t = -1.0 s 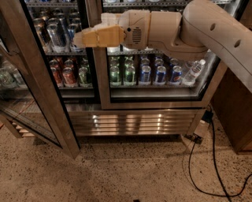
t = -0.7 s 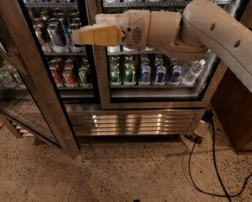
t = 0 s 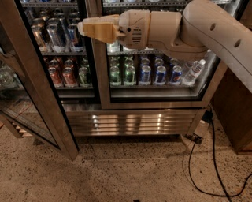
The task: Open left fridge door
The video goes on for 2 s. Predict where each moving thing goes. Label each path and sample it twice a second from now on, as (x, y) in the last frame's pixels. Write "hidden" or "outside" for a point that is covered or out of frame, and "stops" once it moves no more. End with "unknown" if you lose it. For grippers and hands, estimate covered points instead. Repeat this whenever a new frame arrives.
steel-framed glass fridge door: (28, 89) (24, 122) (20, 150) (12, 162) (2, 158)

